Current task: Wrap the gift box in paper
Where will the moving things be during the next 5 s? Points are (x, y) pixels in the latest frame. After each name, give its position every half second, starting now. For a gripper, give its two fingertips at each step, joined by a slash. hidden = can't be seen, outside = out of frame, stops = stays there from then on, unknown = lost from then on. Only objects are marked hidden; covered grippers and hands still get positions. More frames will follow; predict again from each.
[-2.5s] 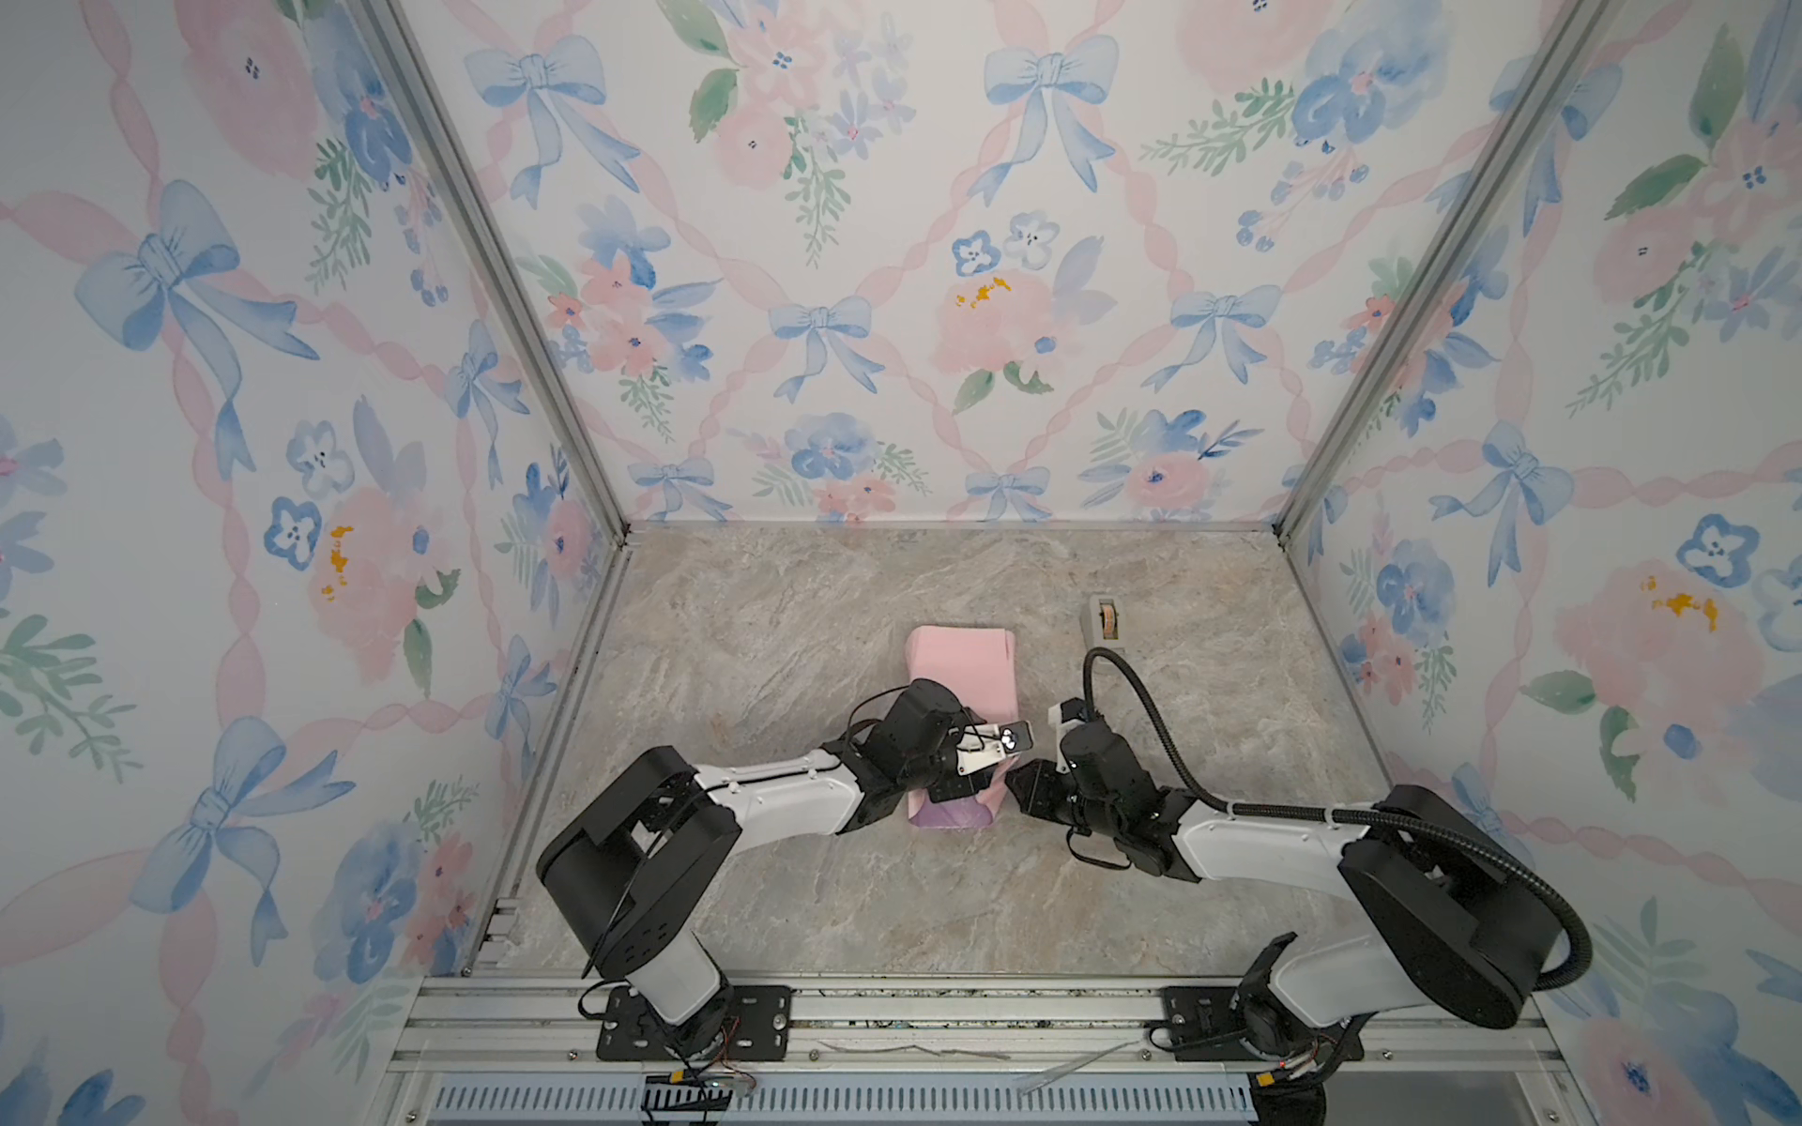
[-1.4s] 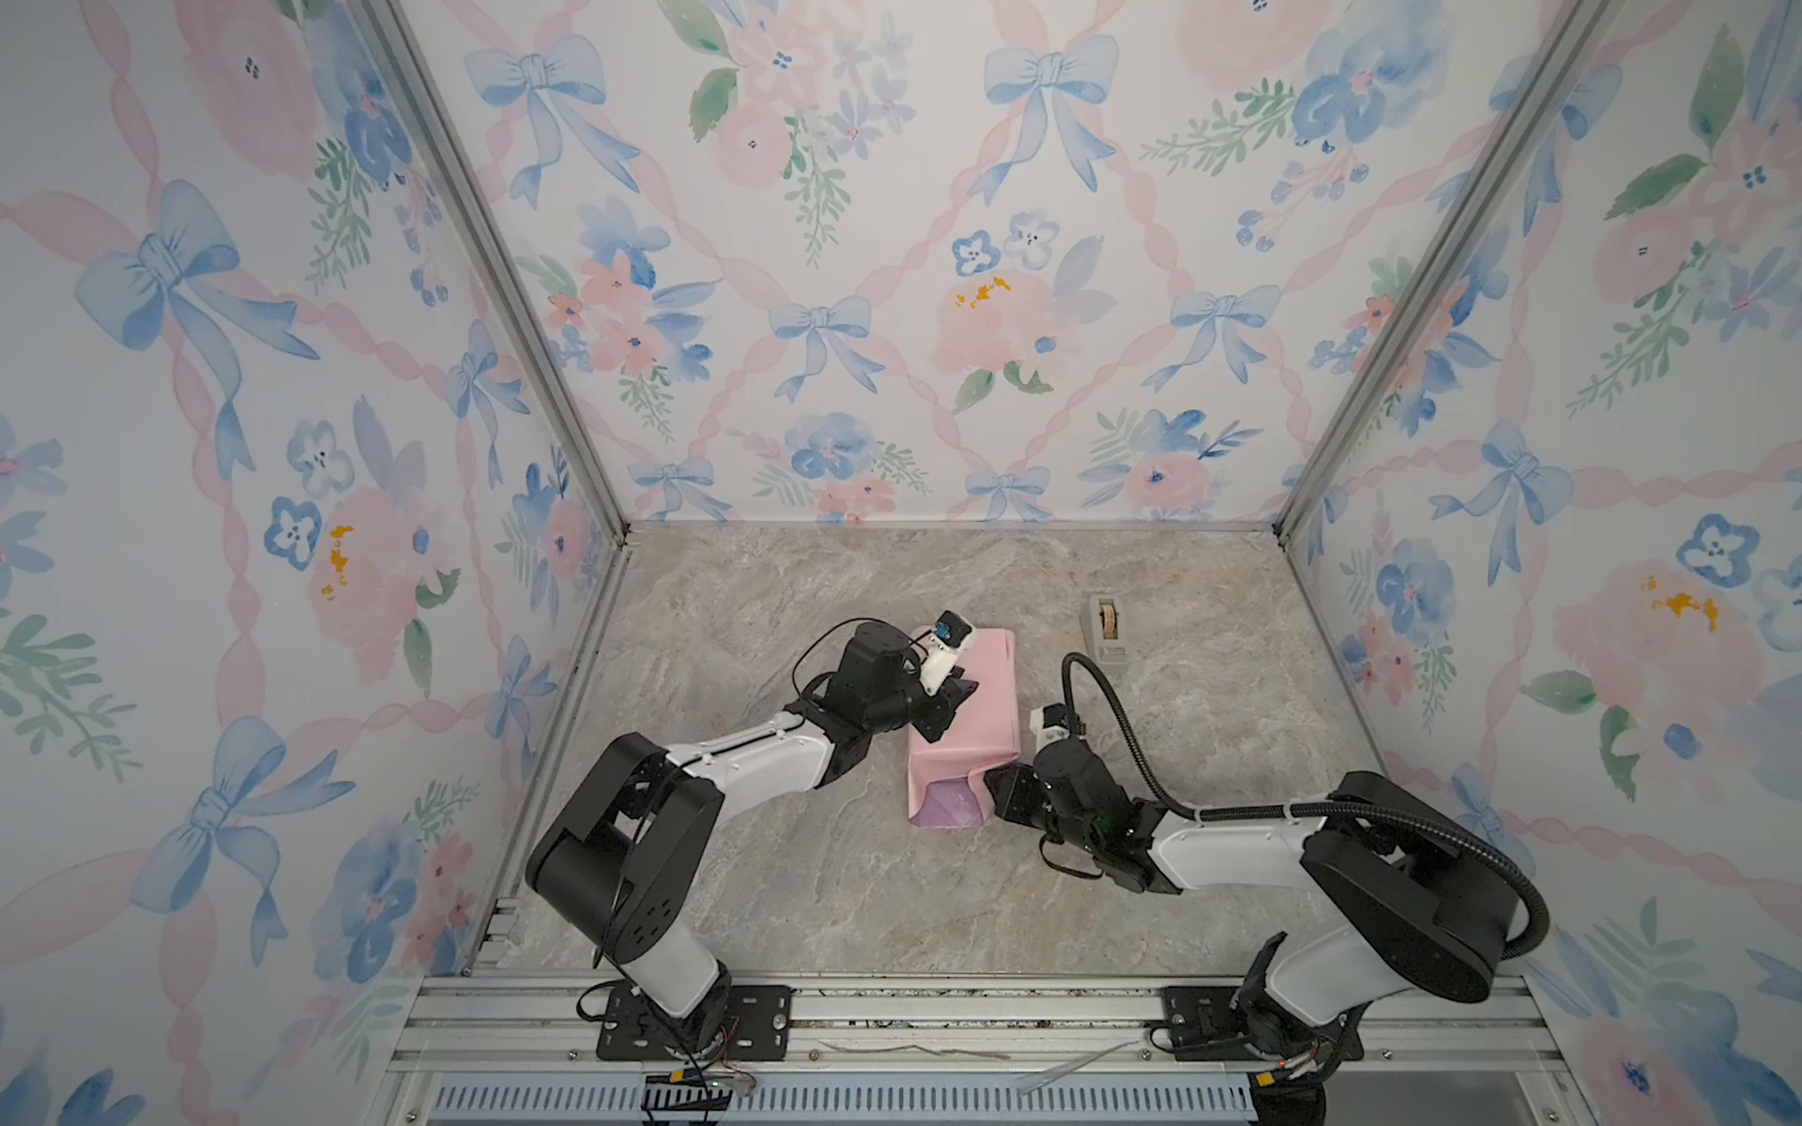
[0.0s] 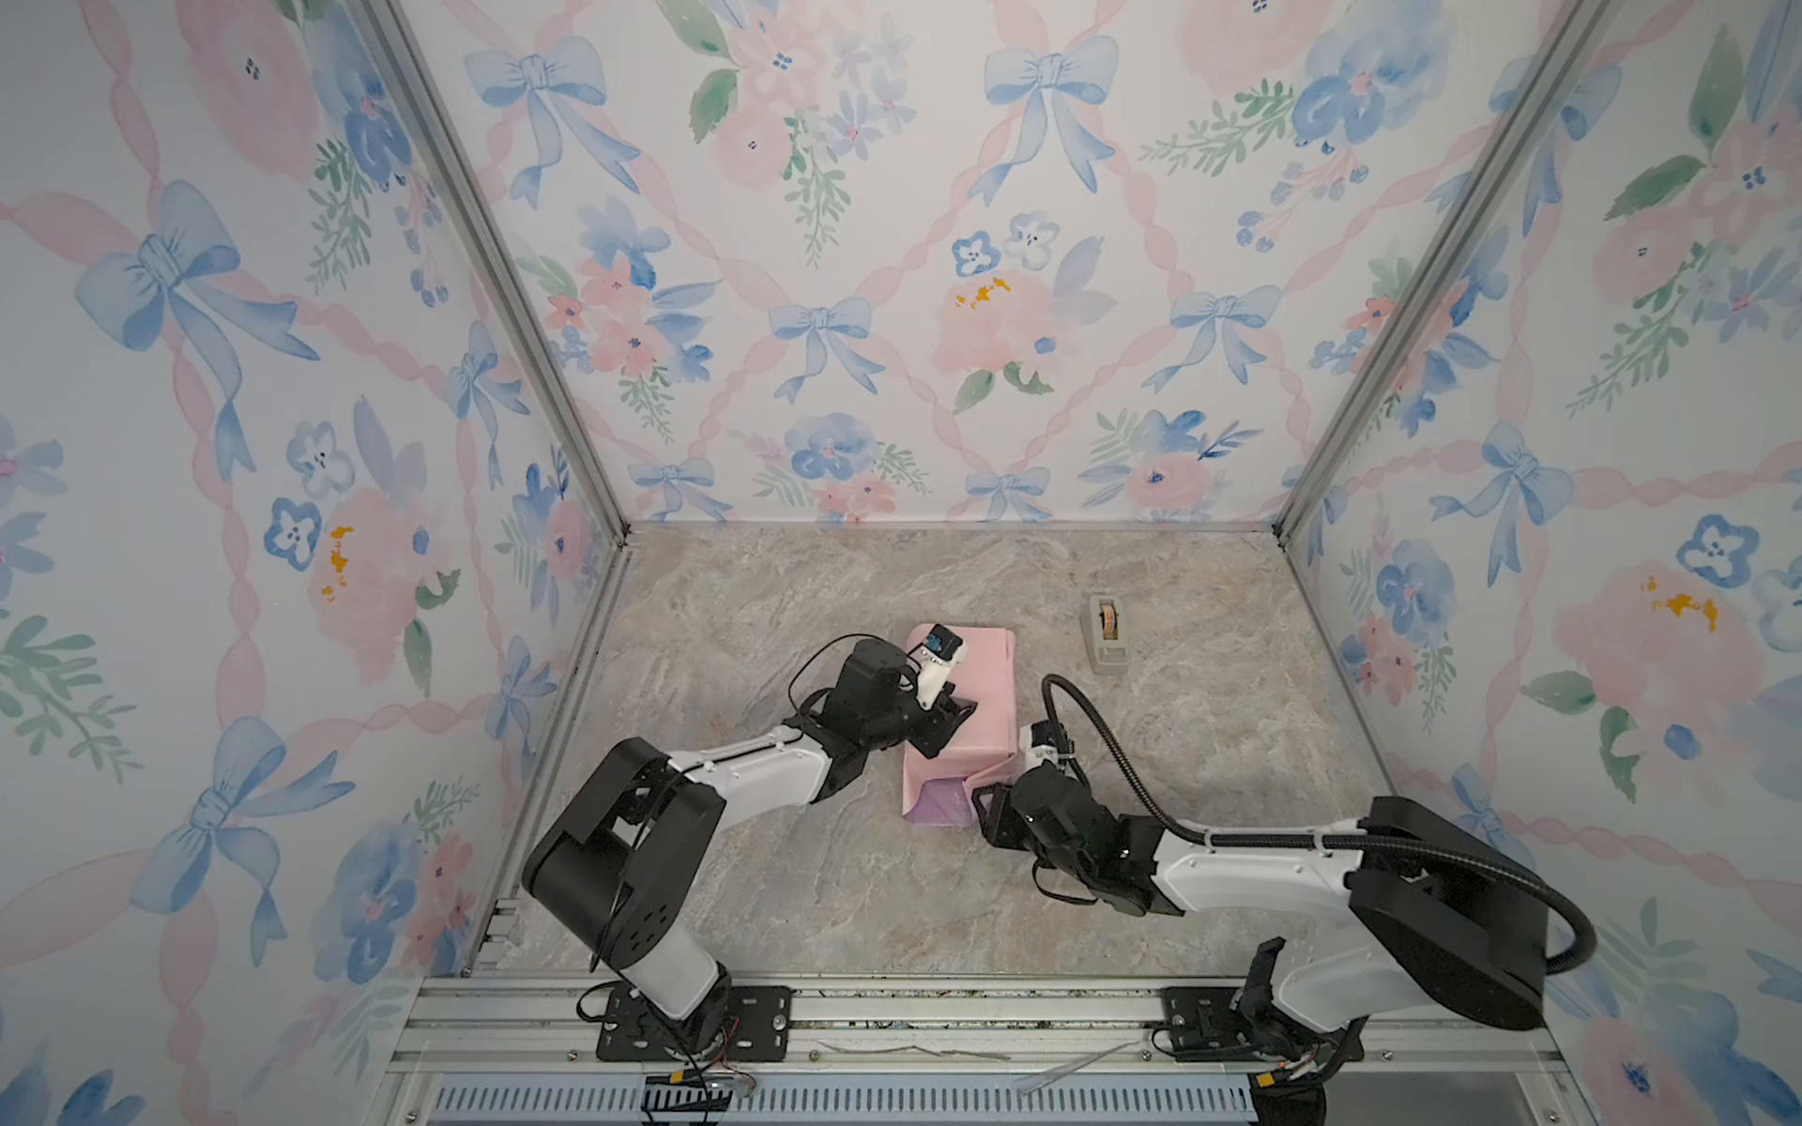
robot's left gripper: (955, 689)/(975, 706) (897, 655)/(934, 666) (891, 714)/(924, 715) (930, 724)/(957, 726) (914, 710)/(952, 717) (891, 744)/(930, 756) (924, 784)/(958, 799) (937, 781)/(964, 791) (943, 782)/(958, 787) (947, 776)/(967, 783) (915, 779)/(943, 787)
robot's right gripper: (974, 795)/(997, 799) (1017, 693)/(1052, 705) (983, 713)/(1017, 723) (1006, 715)/(1026, 722) (1031, 707)/(1068, 717) (1036, 707)/(1075, 714) (1023, 725)/(1062, 730) (1016, 739)/(1053, 743) (1012, 740)/(1048, 746) (1014, 736)/(1055, 745) (1027, 734)/(1059, 741)

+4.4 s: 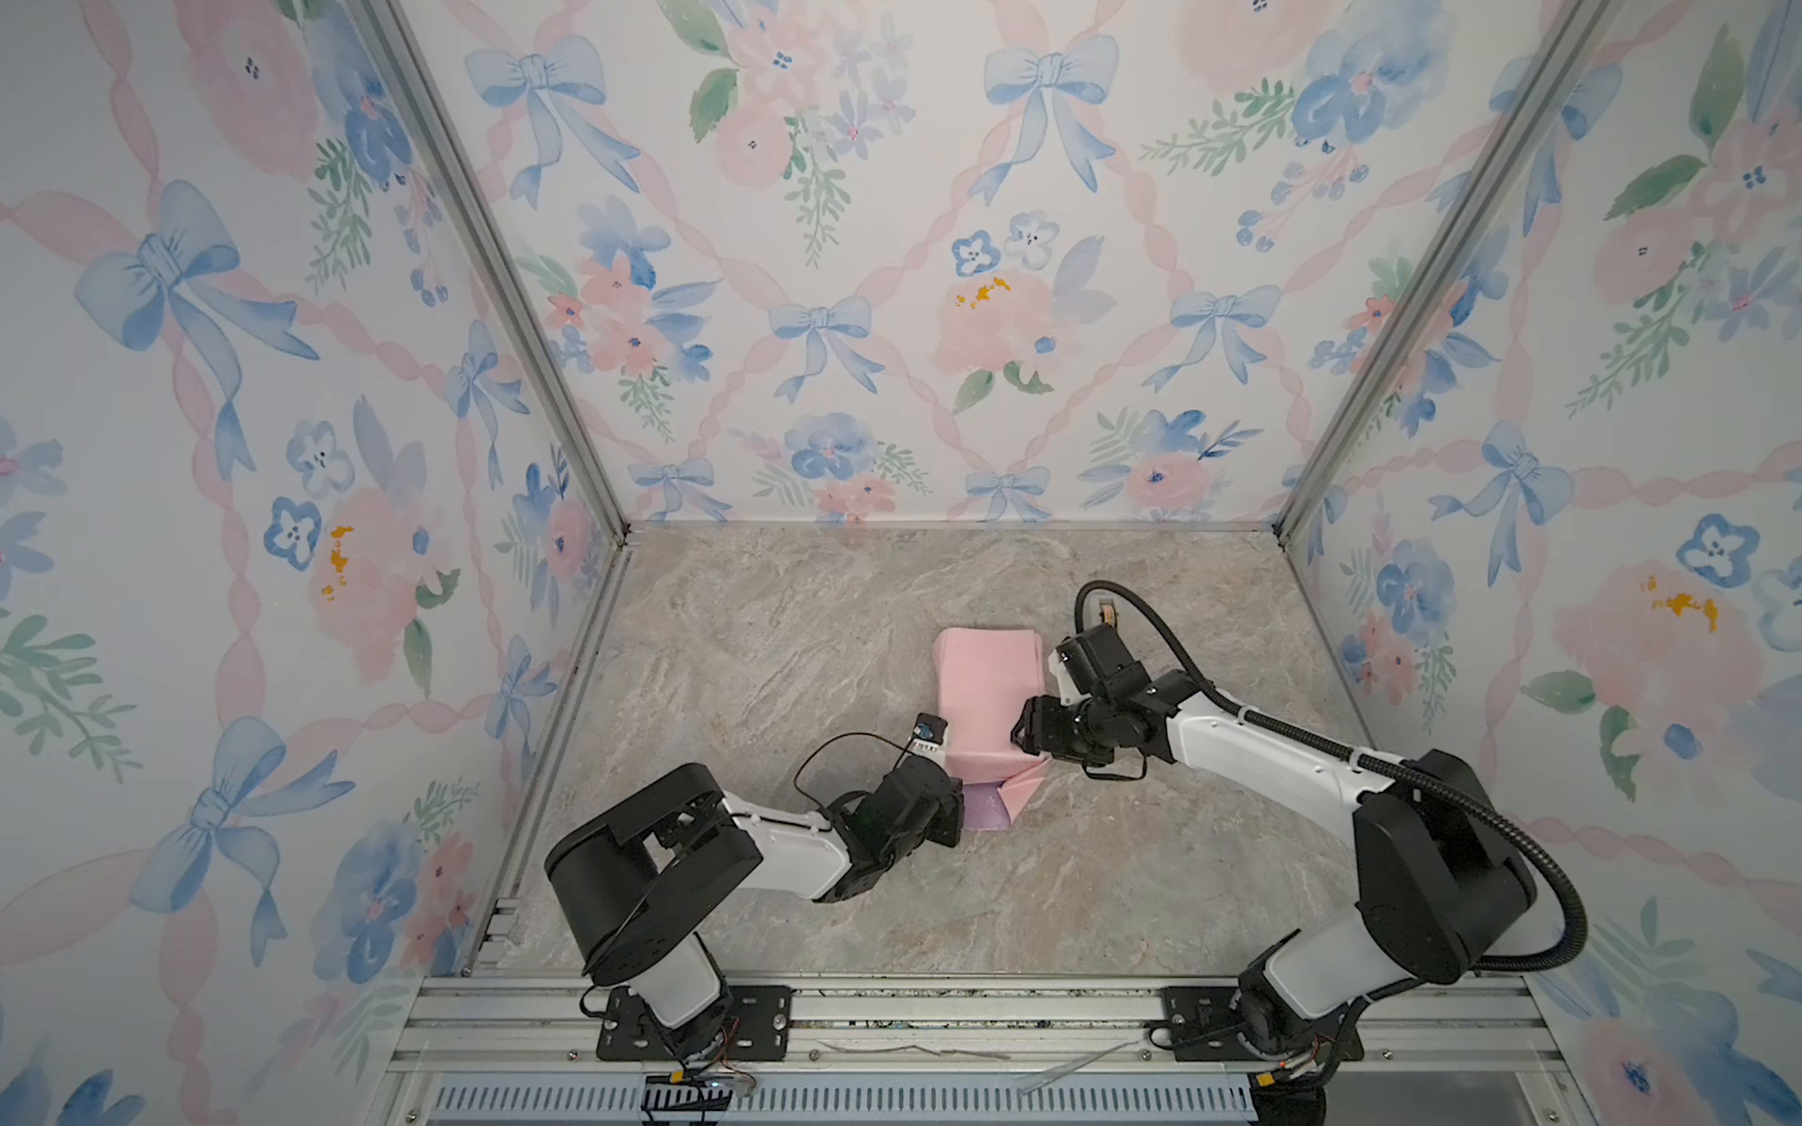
robot's left gripper: (949, 780)/(961, 784) (925, 774)/(955, 783) (903, 803)/(916, 806) (949, 796)/(958, 799) (969, 787)/(979, 791) (976, 779)/(988, 784) (959, 782)/(973, 788) (978, 801)/(988, 807) (1016, 800)/(1021, 804) (1005, 787)/(1011, 791) (1003, 779)/(1010, 782)

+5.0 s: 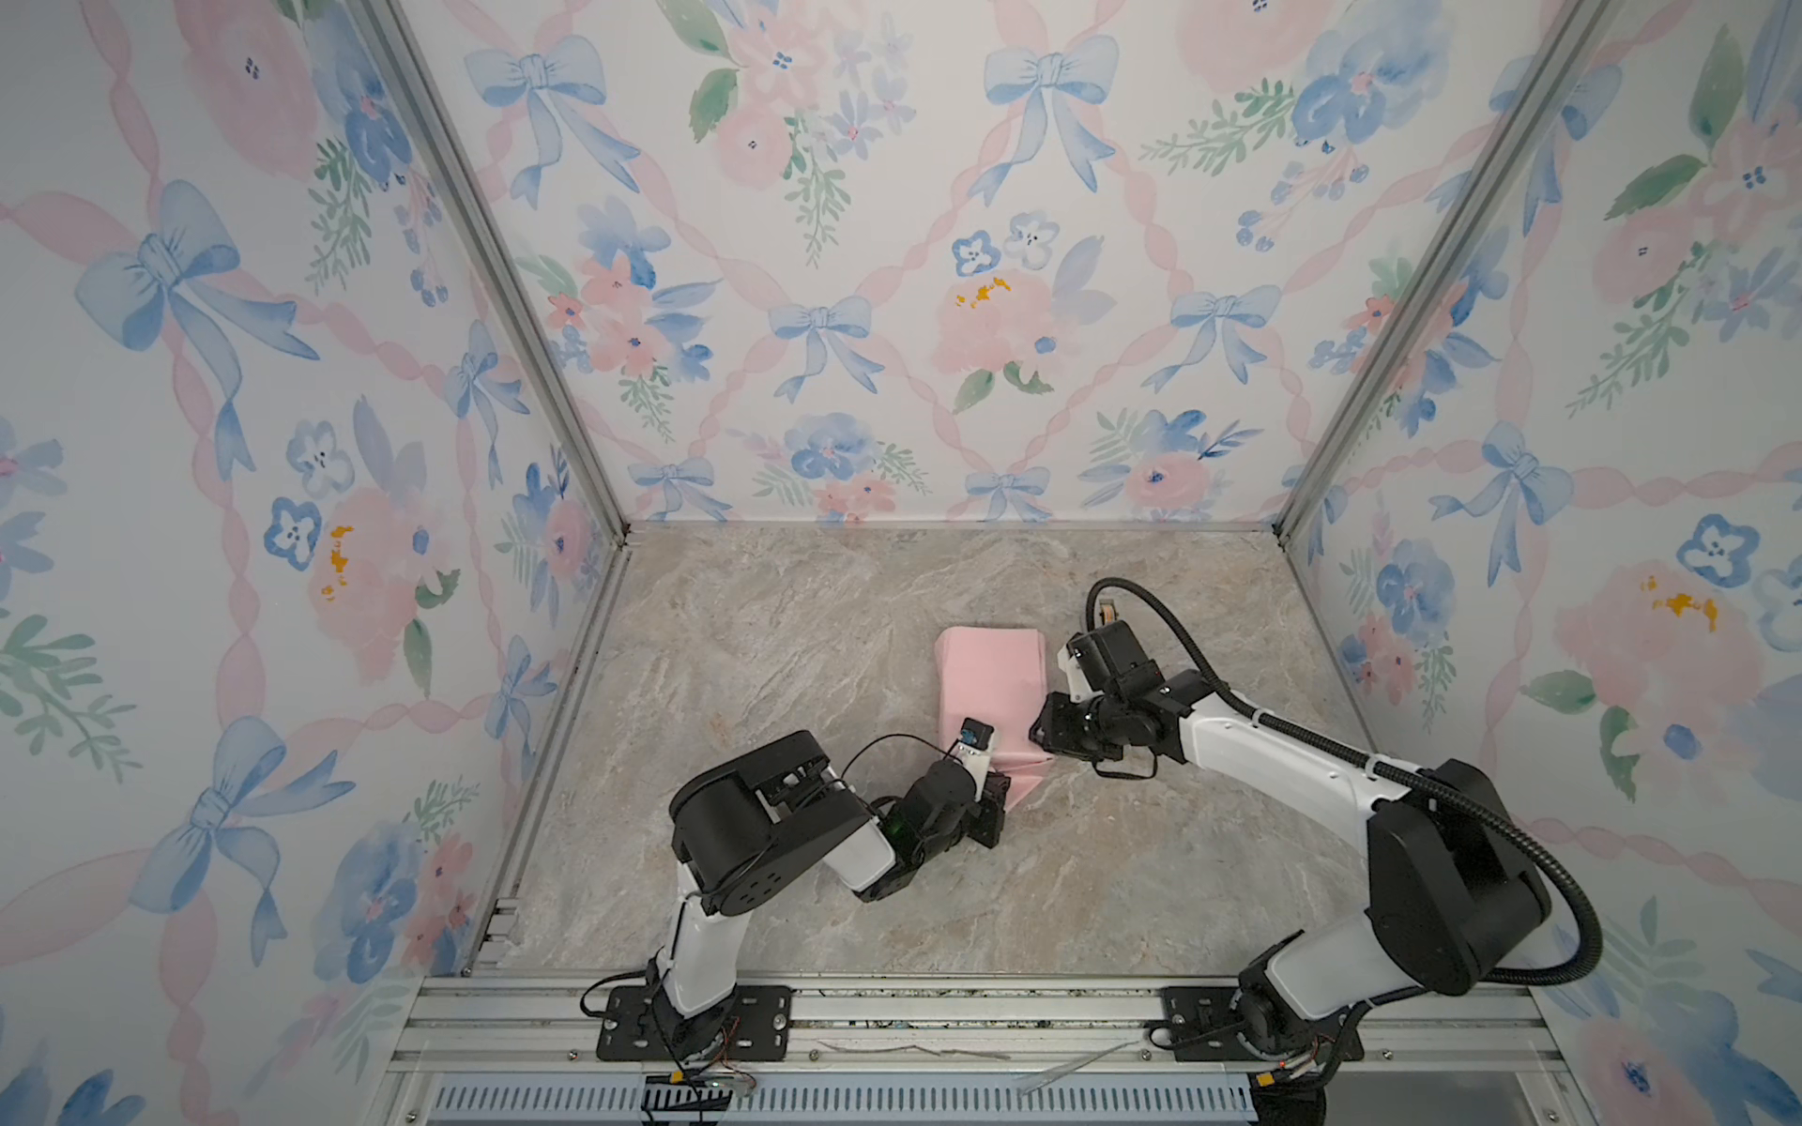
robot's left gripper: (1003, 779)/(1010, 782) (991, 774)/(998, 777) (983, 773)/(990, 776) (969, 769)/(994, 781) (923, 691)/(966, 696) (945, 708)/(979, 710) (940, 747)/(974, 751) (908, 747)/(949, 765) (977, 804)/(986, 842) (1010, 842)/(1007, 869) (1025, 827)/(1024, 848)
robot's right gripper: (1030, 735)/(1049, 739) (1030, 736)/(1049, 740) (1032, 736)/(1050, 740) (1031, 725)/(1065, 732) (1041, 701)/(1077, 711) (1030, 710)/(1054, 715) (1008, 711)/(1028, 714) (1011, 684)/(1043, 689) (1056, 777)/(1085, 789) (1062, 804)/(1085, 817) (1070, 814)/(1093, 827)

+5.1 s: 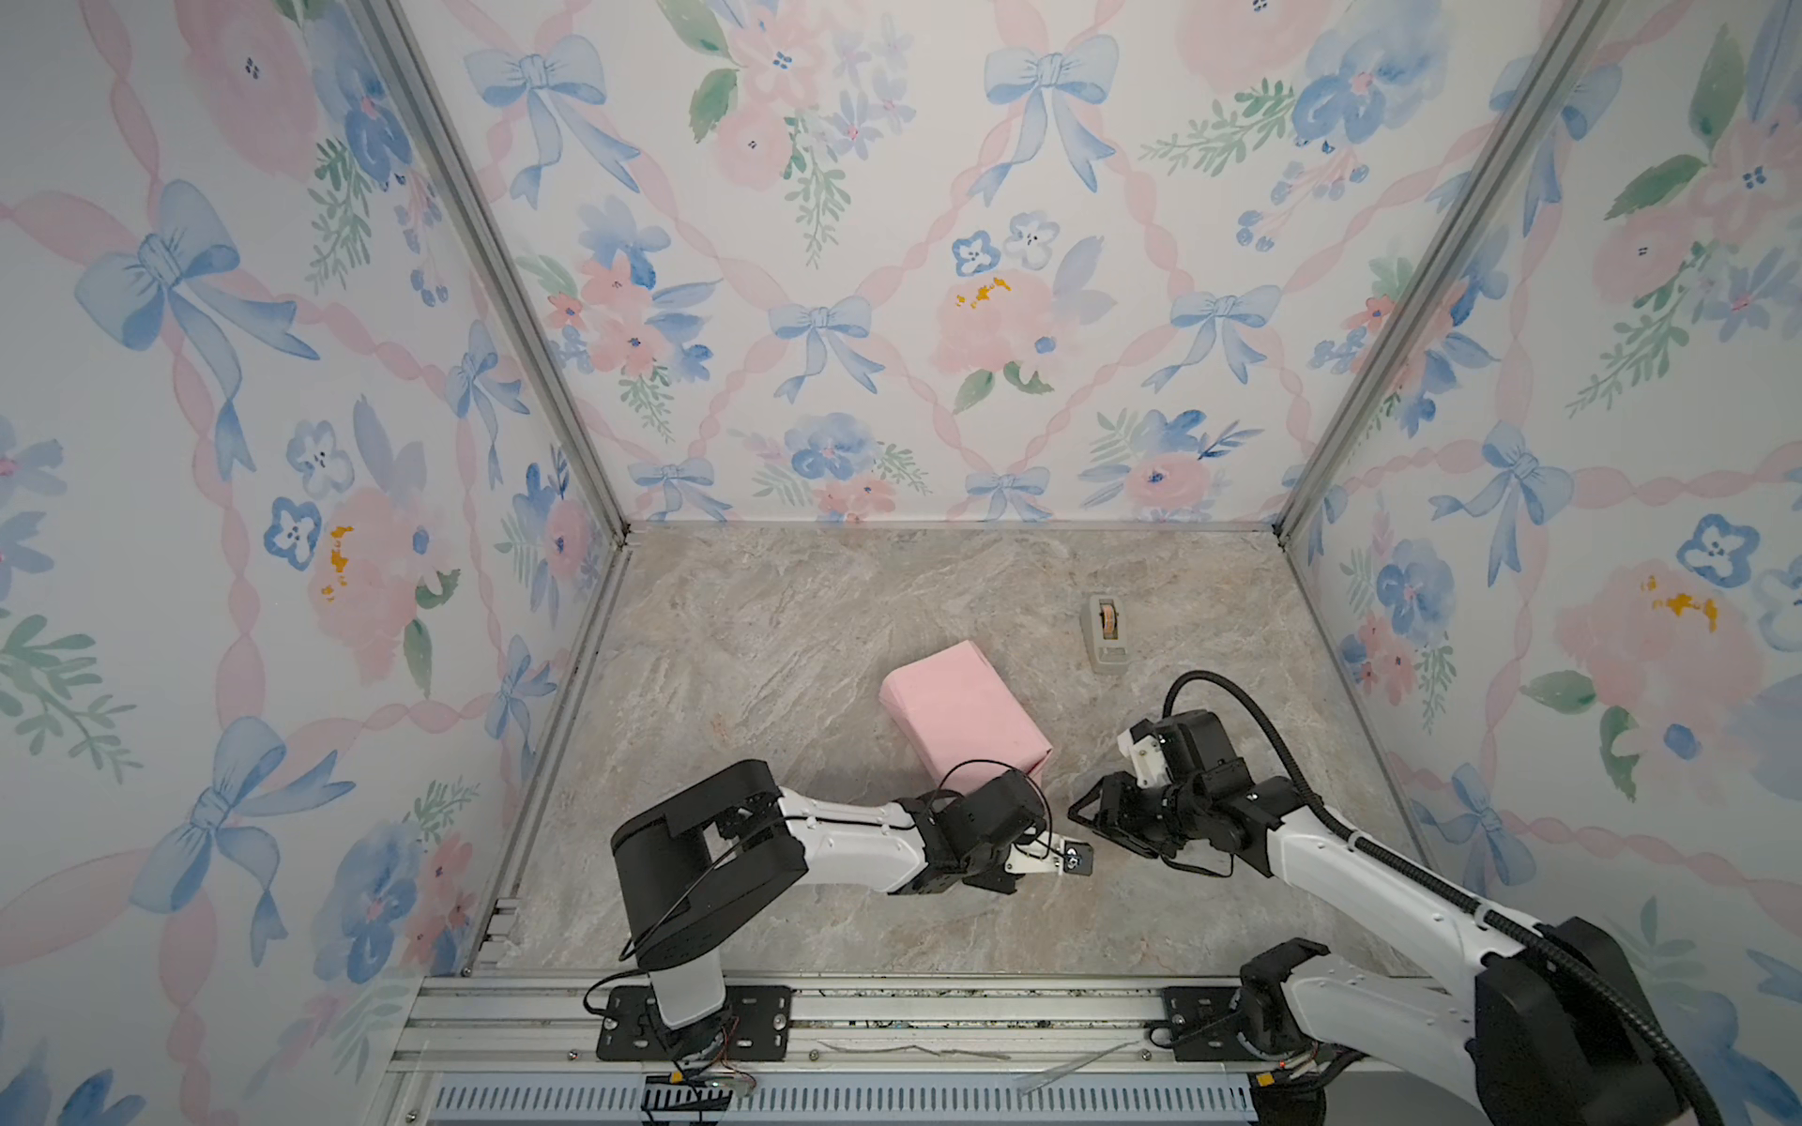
robot's left gripper: (1025, 827)/(1024, 848) (1024, 822)/(1023, 840) (1021, 830)/(1021, 832) (1017, 826)/(1017, 828) (1019, 821)/(1019, 823) (1019, 822)/(1019, 824) (1017, 792)/(1021, 831) (978, 760)/(988, 837) (977, 764)/(986, 835) (975, 758)/(988, 819) (975, 761)/(991, 807)
robot's right gripper: (1070, 813)/(1093, 827) (1073, 817)/(1096, 830) (1068, 816)/(1095, 833) (1057, 814)/(1081, 832) (1037, 816)/(1056, 834) (1022, 812)/(1033, 824) (1021, 806)/(1021, 806) (1017, 805)/(1017, 805) (1018, 802)/(1019, 802) (1019, 802)/(1019, 802) (1022, 781)/(1035, 795)

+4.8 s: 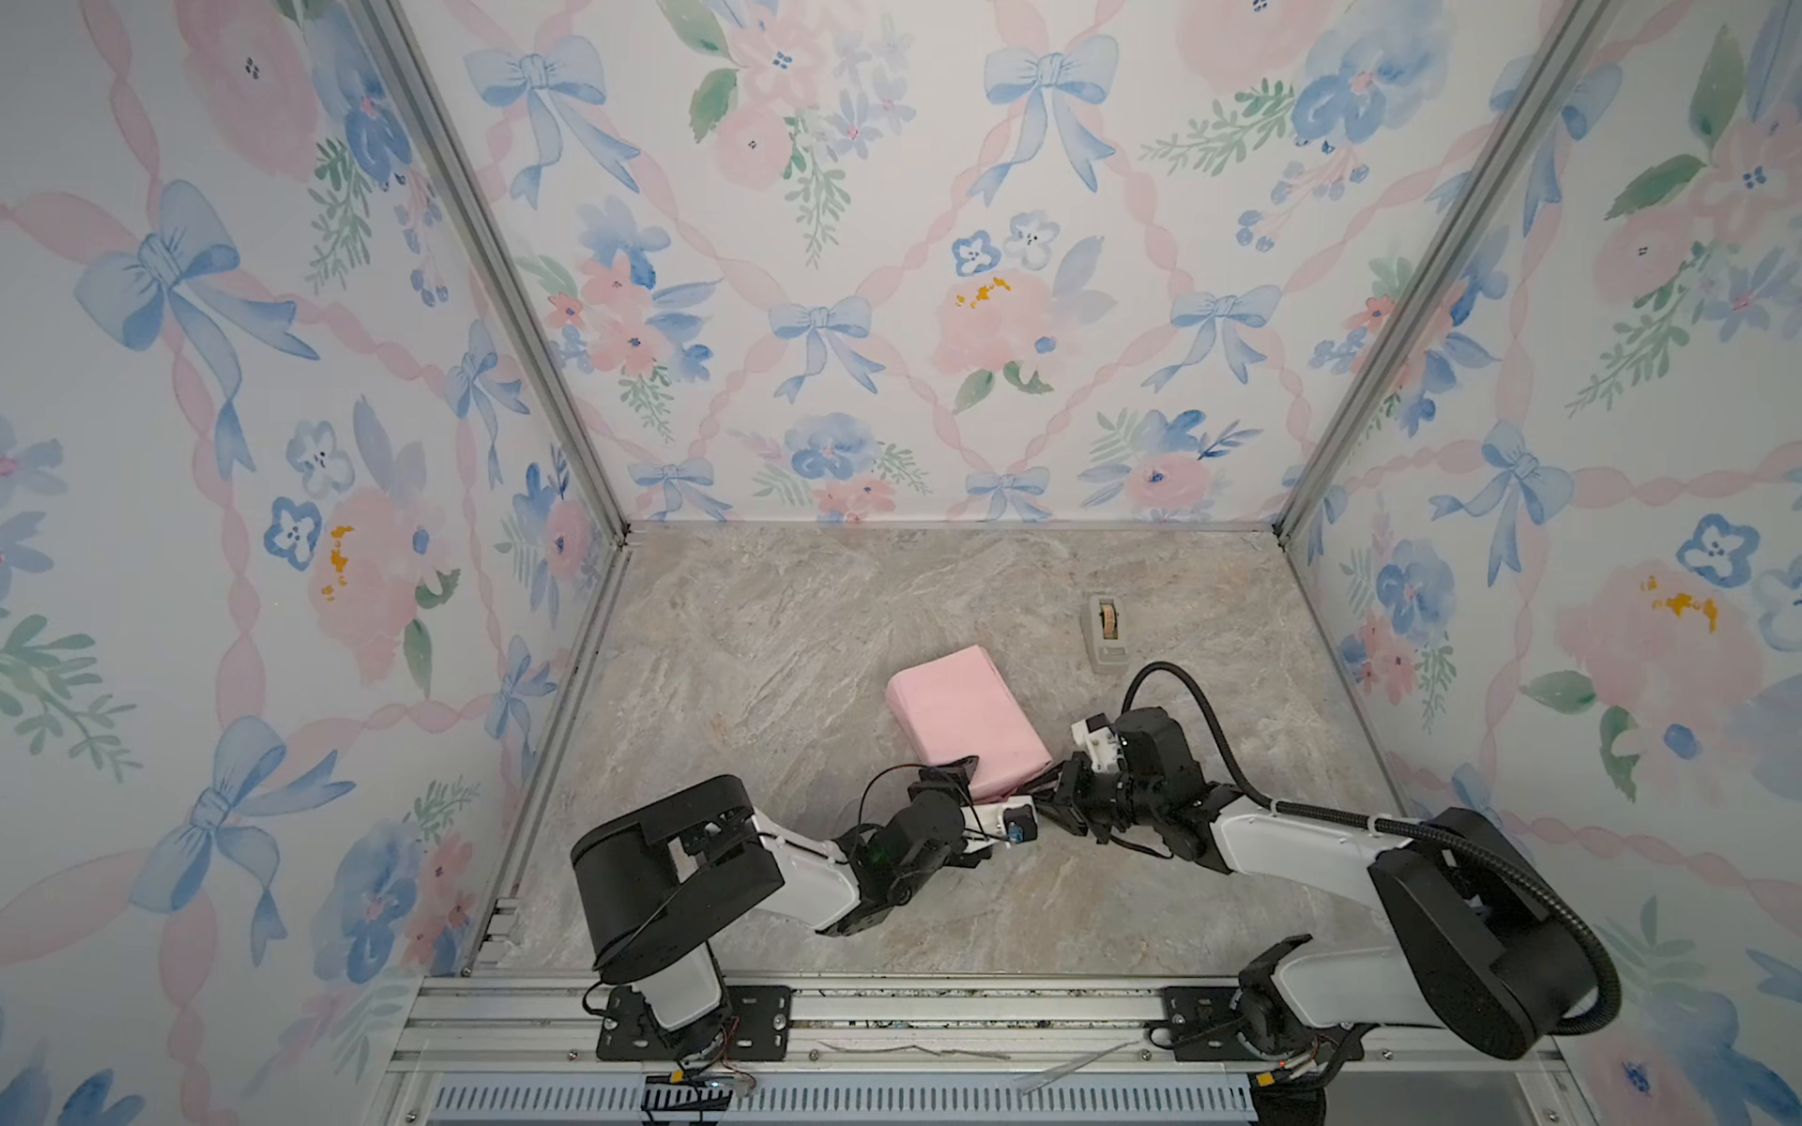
robot's right gripper: (1017, 793)/(1024, 802) (1045, 793)/(1056, 802) (1028, 807)/(1033, 811) (1016, 789)/(1020, 792) (1015, 788)/(1019, 790) (1015, 787)/(1018, 789) (1015, 787)/(1018, 789) (1016, 785)/(1019, 787) (1096, 762)/(1117, 775) (1150, 740)/(1175, 754) (1138, 637)/(1158, 644)

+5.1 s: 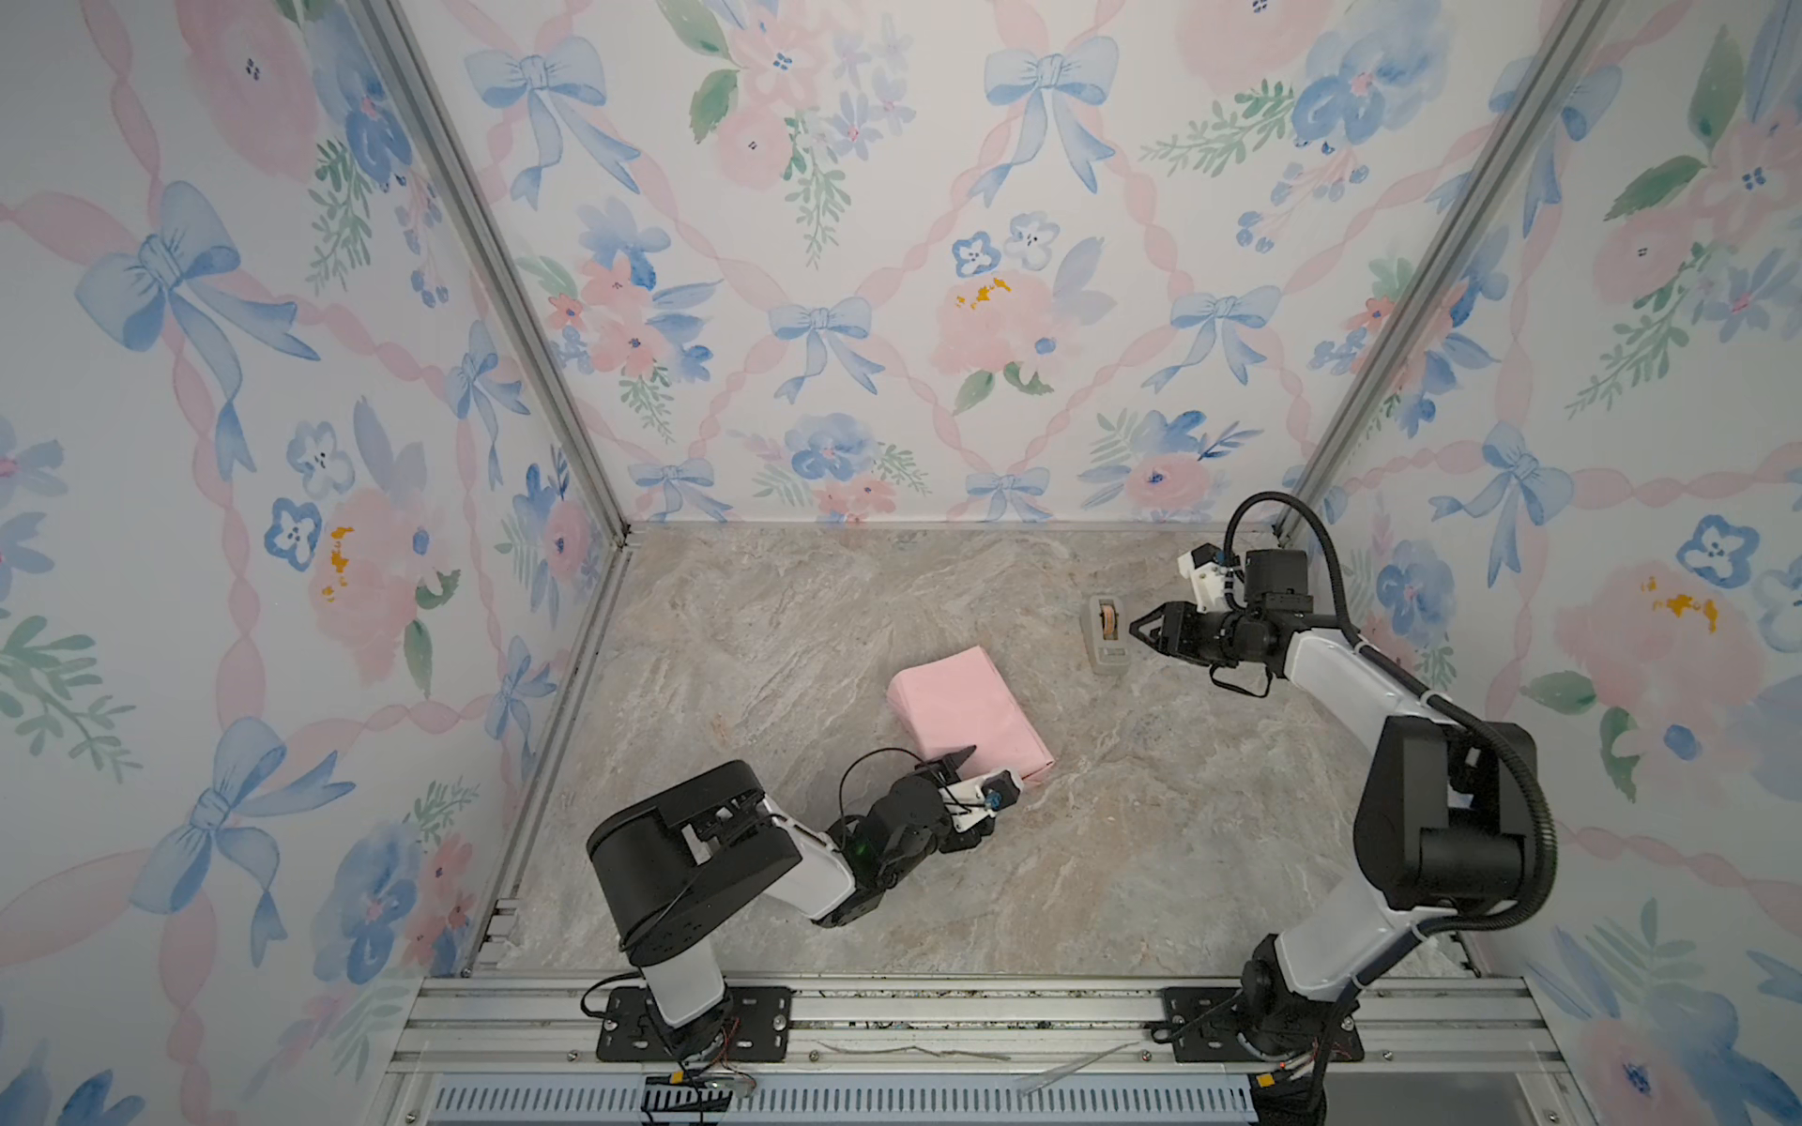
robot's right gripper: (1133, 627)/(1151, 634) (1110, 625)/(1124, 630) (1101, 636)/(1112, 640) (1097, 635)/(1105, 639) (1100, 636)/(1109, 641) (1099, 636)/(1106, 640) (1098, 635)/(1105, 642) (1102, 639)/(1104, 641) (1106, 638)/(1106, 638) (1121, 638)/(1122, 639) (1126, 701)/(1127, 701)

